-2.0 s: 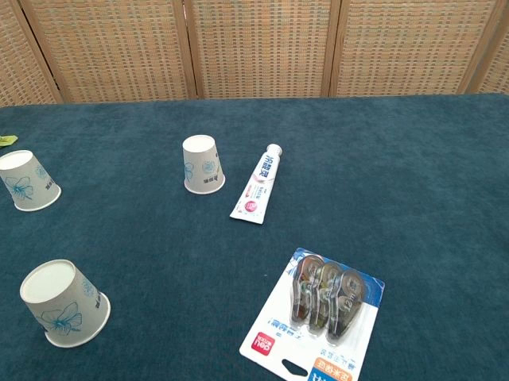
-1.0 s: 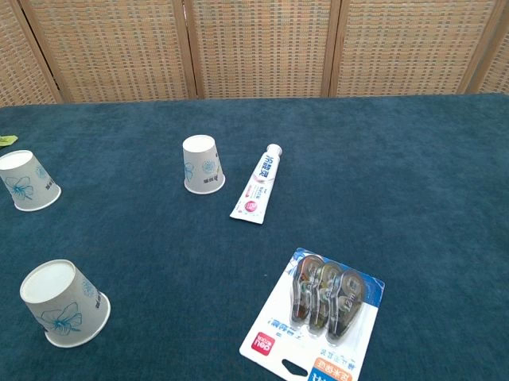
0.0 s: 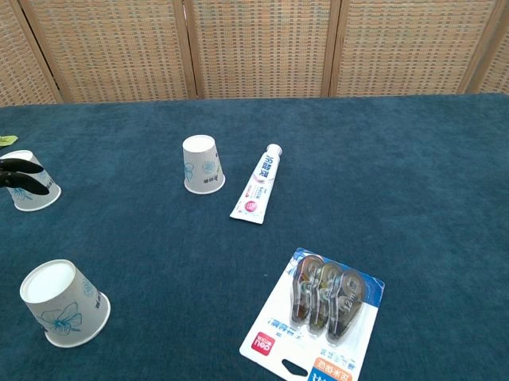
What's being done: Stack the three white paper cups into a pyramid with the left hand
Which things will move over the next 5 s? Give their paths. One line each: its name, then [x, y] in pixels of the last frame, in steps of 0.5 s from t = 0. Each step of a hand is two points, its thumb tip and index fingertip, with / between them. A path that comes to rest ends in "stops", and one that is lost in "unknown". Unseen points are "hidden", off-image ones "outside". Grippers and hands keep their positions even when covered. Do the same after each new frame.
white paper cup with blue flowers: [65, 304] [65, 304] [68, 301] [64, 283] [53, 215] [60, 184] [66, 182] stops
left robot hand: [0, 274]/[49, 193] [30, 308]/[95, 228] [42, 315]/[80, 266] [40, 297]/[71, 252] [36, 223]/[57, 185] [48, 189]/[61, 156] [56, 184]/[64, 155] [60, 186]/[68, 156] [56, 187]/[74, 149] [44, 173]/[77, 116] [73, 144]/[108, 83]

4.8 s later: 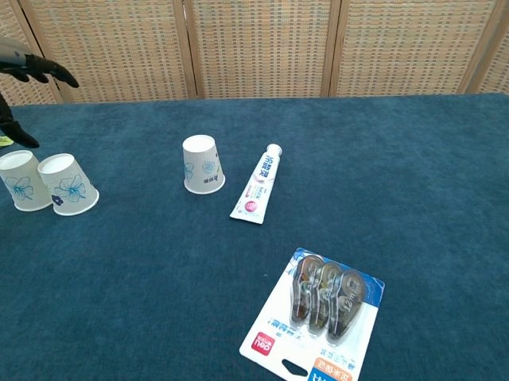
white paper cup with blue flowers: [203, 165] [203, 165] [203, 165] [203, 165] [200, 168] [188, 155] [112, 102] [19, 108] [11, 128] [22, 135] [29, 139]
left robot hand: [38, 146]/[78, 87] [126, 141]/[153, 79] [175, 151]/[196, 102] [193, 163]/[208, 126] [197, 173]/[205, 143] [186, 161]/[195, 133] [107, 107]/[119, 76] [18, 108]/[20, 79] [0, 133]/[12, 102] [13, 140]/[26, 111] [18, 139]/[39, 103]

